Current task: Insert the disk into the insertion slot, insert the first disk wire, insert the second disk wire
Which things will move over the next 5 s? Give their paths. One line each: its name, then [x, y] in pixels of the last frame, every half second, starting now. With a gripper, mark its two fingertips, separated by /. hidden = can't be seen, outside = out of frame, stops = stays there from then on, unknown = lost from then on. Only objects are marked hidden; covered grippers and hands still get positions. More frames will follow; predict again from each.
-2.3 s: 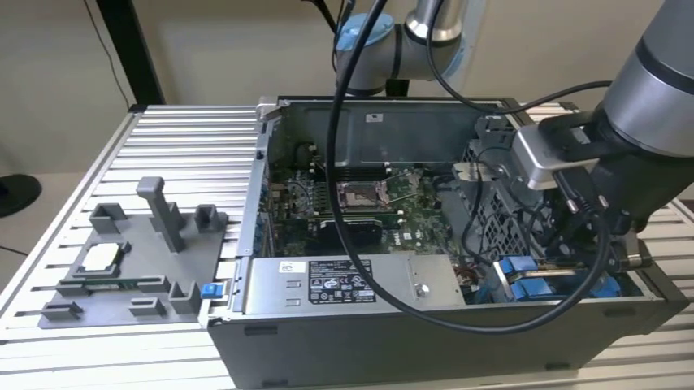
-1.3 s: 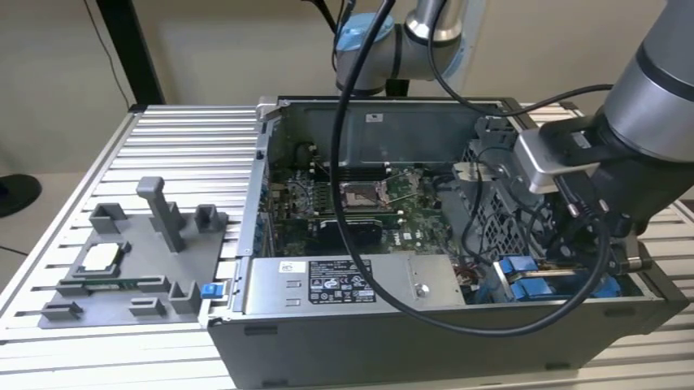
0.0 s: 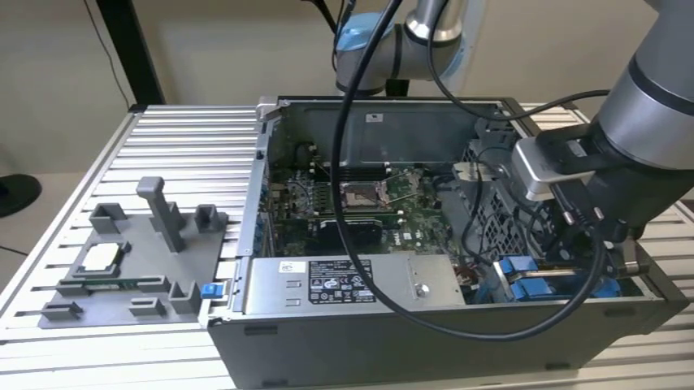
gripper: [555, 251]/[555, 251] [556, 251]/[556, 251] [555, 251]/[555, 251] [554, 251]/[554, 251] [555, 251]/[555, 251] [555, 251]/[555, 251] [553, 254]/[553, 254] [545, 232]/[567, 274] [545, 209]/[583, 279] [557, 189]/[599, 261] [561, 182]/[606, 253]

